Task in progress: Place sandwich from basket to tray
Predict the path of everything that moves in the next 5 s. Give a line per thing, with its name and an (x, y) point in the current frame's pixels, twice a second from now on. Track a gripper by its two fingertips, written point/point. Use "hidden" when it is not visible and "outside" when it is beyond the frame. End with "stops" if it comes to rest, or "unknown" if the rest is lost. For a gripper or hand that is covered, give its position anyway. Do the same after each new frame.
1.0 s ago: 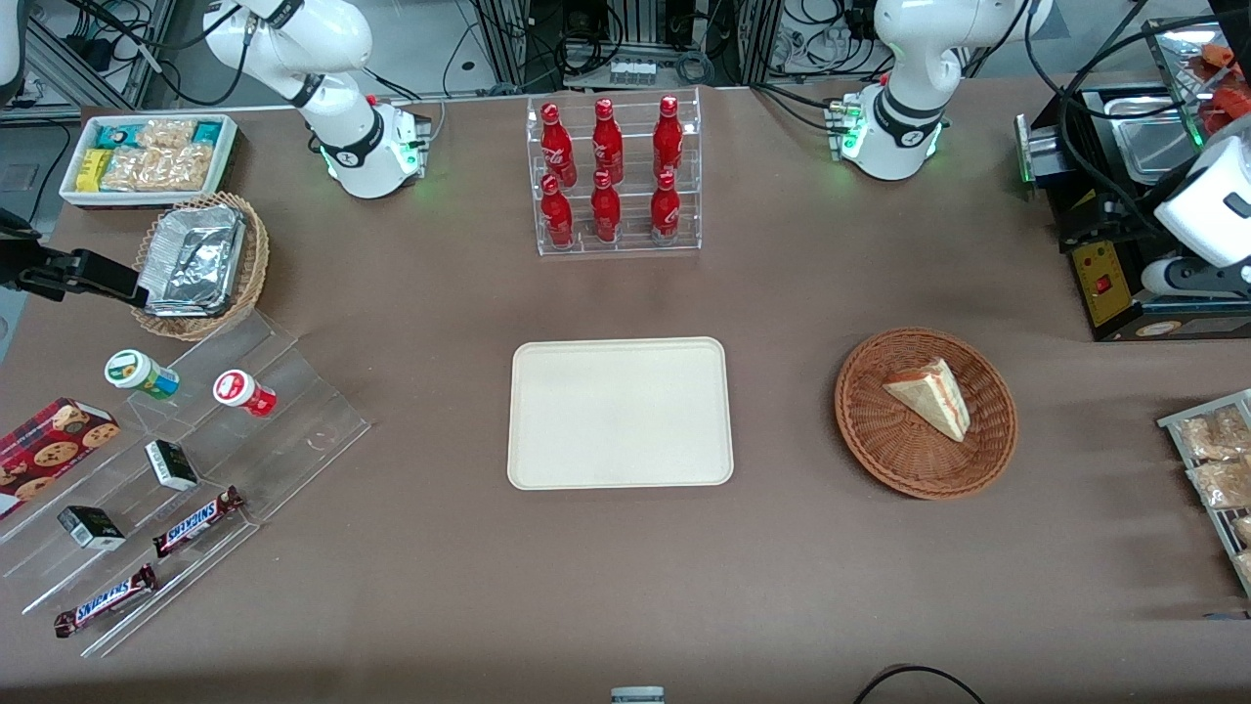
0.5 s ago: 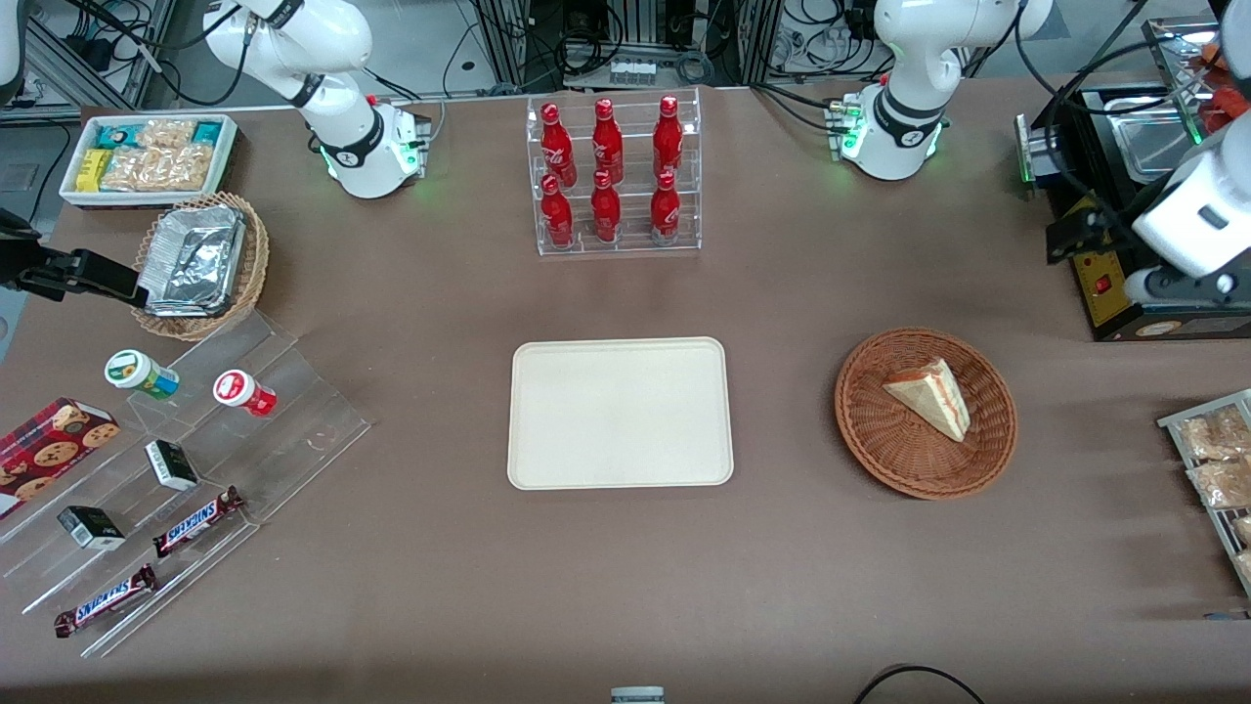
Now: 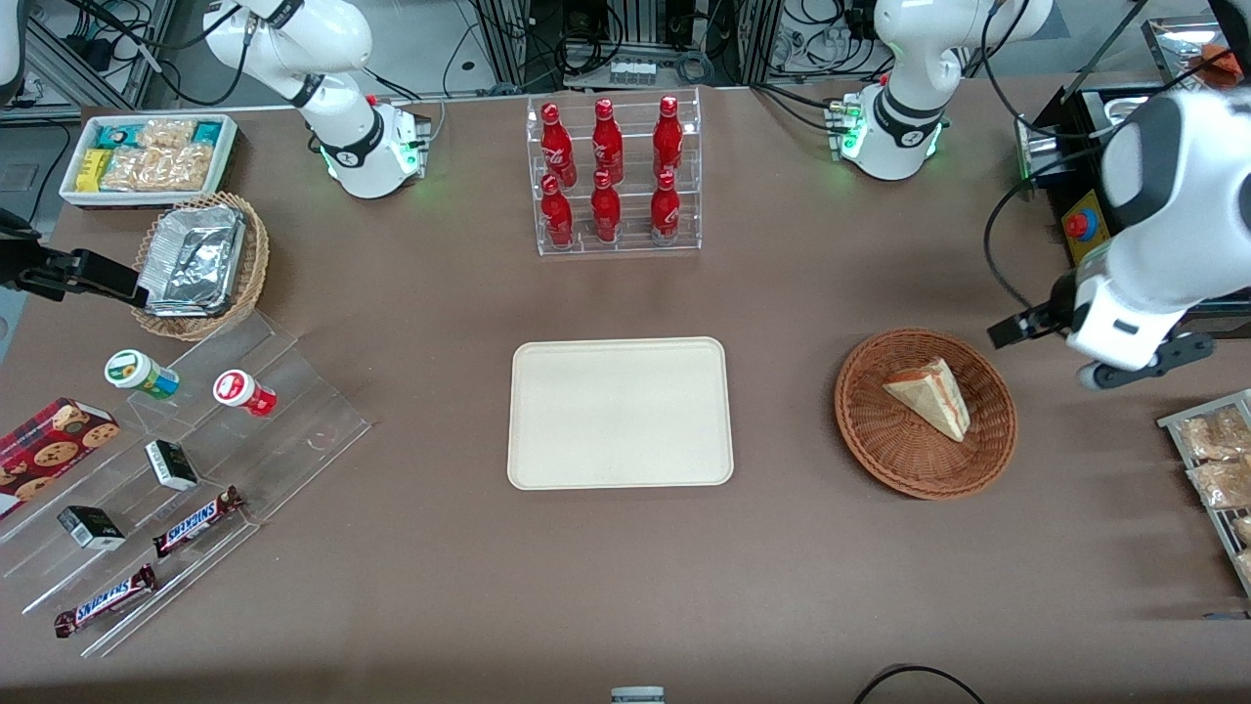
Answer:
triangular sandwich: (932, 397) (932, 397) (932, 397) (932, 397) (932, 397) (932, 399) (930, 401) (920, 380) (805, 362) (695, 360) (645, 380)
gripper: (996, 343)/(1058, 320) (959, 388)/(1001, 350) (930, 402)/(967, 365) (921, 405)/(957, 369) (913, 405)/(949, 371) (917, 401)/(941, 378) (925, 394)/(935, 385) (916, 364)/(927, 356) (790, 330)/(804, 326) (687, 326)/(697, 325) (639, 350)/(647, 350)

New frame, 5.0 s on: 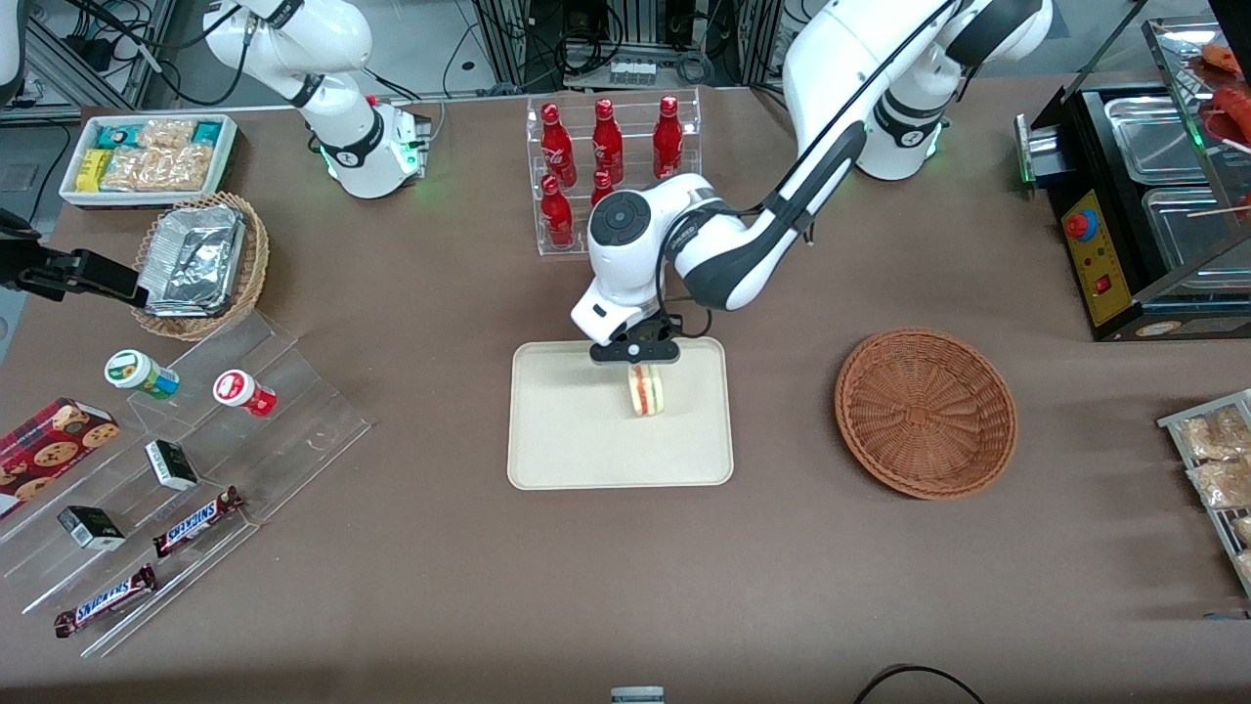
triangular sandwich: (645, 379) (633, 397) (628, 399) stops
gripper: (639, 350)/(648, 349) (628, 371)/(637, 371) (621, 375)/(633, 375) (604, 374)/(639, 374) (608, 376)/(663, 368) (665, 357)/(725, 335) (744, 328)/(811, 308) (819, 316)/(890, 302) (898, 297)/(972, 291) (985, 278)/(1063, 277) (1037, 262)/(1115, 260)

